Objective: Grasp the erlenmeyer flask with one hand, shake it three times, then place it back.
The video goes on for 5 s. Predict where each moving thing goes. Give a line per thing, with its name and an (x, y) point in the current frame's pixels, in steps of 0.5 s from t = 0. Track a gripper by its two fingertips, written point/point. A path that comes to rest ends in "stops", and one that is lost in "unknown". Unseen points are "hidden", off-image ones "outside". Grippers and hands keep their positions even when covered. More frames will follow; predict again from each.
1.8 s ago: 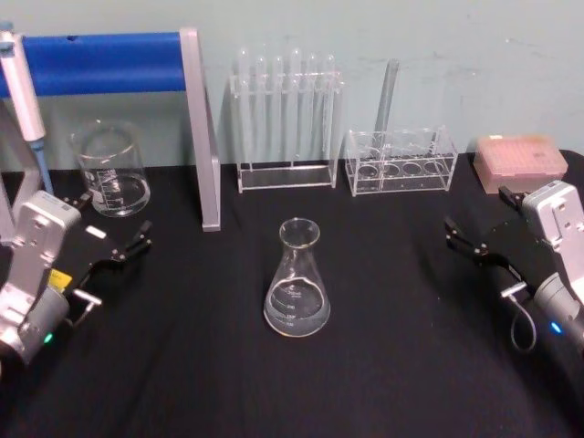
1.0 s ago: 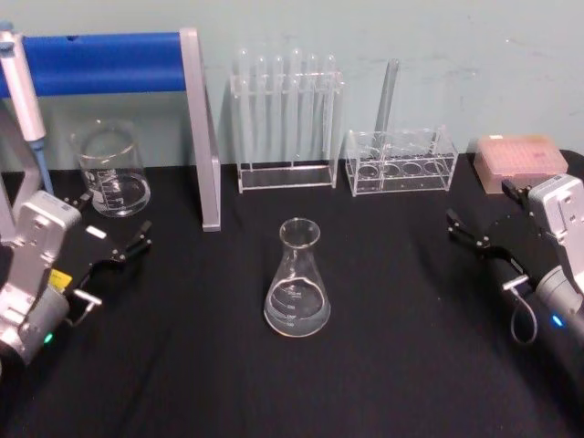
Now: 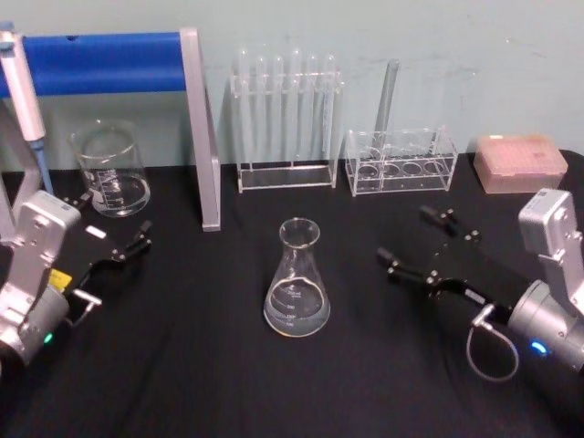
glass erlenmeyer flask: (297, 283) (297, 283) (297, 283) (297, 283) (297, 283) (297, 283) (297, 283) (297, 283) (297, 284) (299, 281) (331, 230)
robot's right gripper: (385, 253)/(426, 214) (343, 282)/(376, 237) (313, 286)/(343, 241) (294, 277)/(325, 233) (283, 271)/(313, 228) (281, 268)/(311, 226) (281, 269)/(312, 227) (284, 264)/(308, 231) (289, 256)/(303, 237) (291, 256)/(305, 237) (317, 196)/(337, 180)

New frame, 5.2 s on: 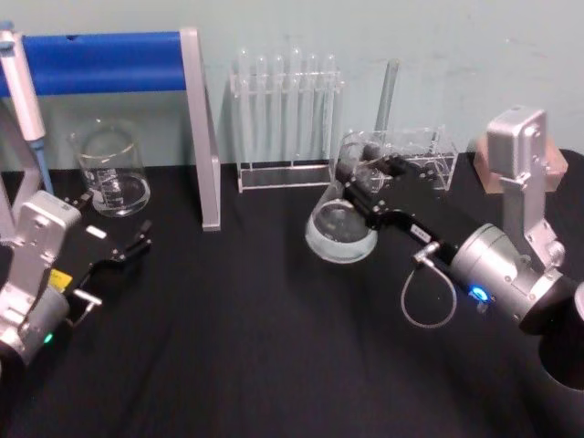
glass erlenmeyer flask: (347, 204) (370, 190) (269, 247) (344, 206) (351, 200) (289, 237) (297, 231) (399, 186) (389, 188) (360, 196) (359, 197)
robot's right gripper: (348, 168)/(372, 155) (367, 157)/(392, 144) (263, 217)/(282, 194) (317, 176)/(338, 158) (387, 153)/(410, 139) (260, 219)/(278, 196) (287, 194)/(308, 174) (423, 148)/(449, 136) (366, 162)/(390, 147) (273, 206)/(292, 185) (370, 154)/(394, 140)

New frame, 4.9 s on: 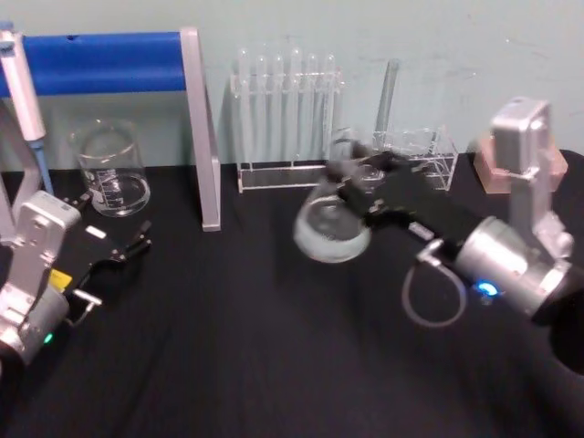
glass erlenmeyer flask: (337, 203) (446, 172) (367, 192) (303, 221) (301, 219) (308, 222) (314, 244) (309, 265) (306, 277) (306, 281) (305, 286)
robot's right gripper: (338, 167)/(360, 151) (449, 139)/(475, 128) (367, 158)/(389, 144) (300, 187)/(320, 169) (296, 186)/(316, 167) (304, 190)/(322, 172) (307, 215)/(325, 196) (300, 237)/(316, 219) (296, 250)/(312, 231) (296, 253)/(311, 233) (294, 258)/(309, 239)

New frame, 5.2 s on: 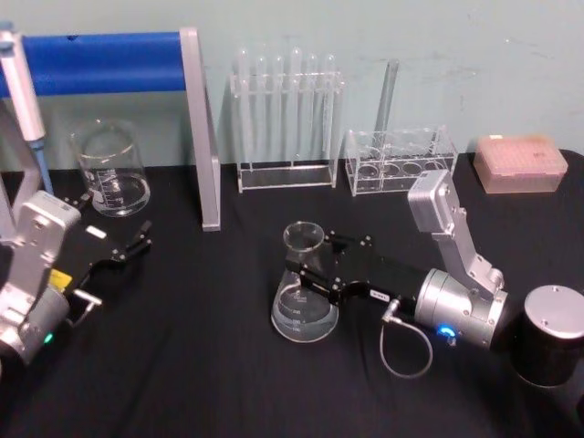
robot's right gripper: (294, 259)/(309, 240) (296, 261)/(311, 242) (296, 261)/(311, 243) (296, 262)/(311, 244) (296, 263)/(310, 245) (289, 274)/(317, 240) (288, 275)/(320, 235) (290, 280)/(321, 239) (315, 303)/(345, 259) (370, 260)/(407, 225) (392, 183)/(444, 165)

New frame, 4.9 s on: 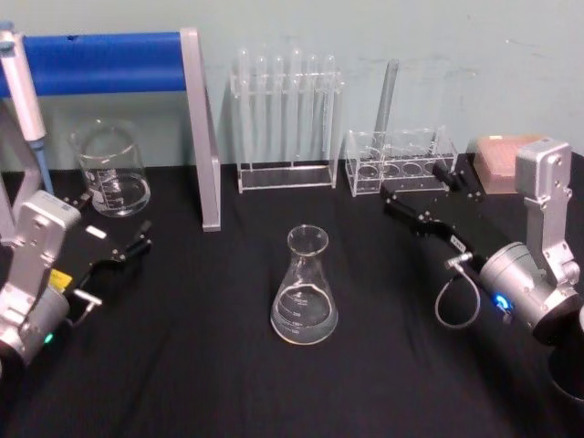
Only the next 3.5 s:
robot's right gripper: (390, 189)/(440, 169) (397, 201)/(449, 186) (392, 232)/(442, 217) stops

